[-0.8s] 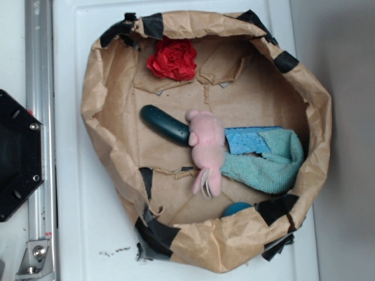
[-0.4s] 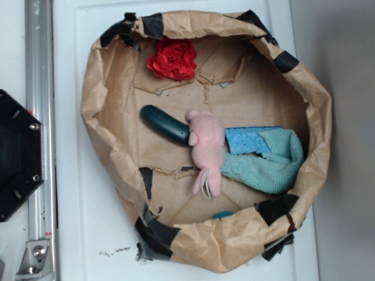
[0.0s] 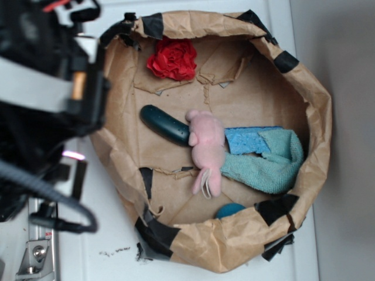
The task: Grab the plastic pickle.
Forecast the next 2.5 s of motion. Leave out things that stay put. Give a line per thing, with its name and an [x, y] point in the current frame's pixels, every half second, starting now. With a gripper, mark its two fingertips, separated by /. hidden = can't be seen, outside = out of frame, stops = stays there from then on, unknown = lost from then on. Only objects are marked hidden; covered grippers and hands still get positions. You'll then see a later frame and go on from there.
dark green plastic pickle: [168, 126] [168, 126] [168, 126] hidden hidden [214, 107]
pink plush bunny: [206, 151] [206, 151] [206, 151] [206, 151] [205, 148] [201, 140]
red artificial flower: [172, 59] hidden hidden hidden [180, 54] hidden
robot gripper: [88, 50]/[73, 156] [147, 75]/[131, 144] [180, 95]/[164, 138] [172, 105]/[158, 141] [177, 107]/[166, 139] [200, 97]/[193, 130]

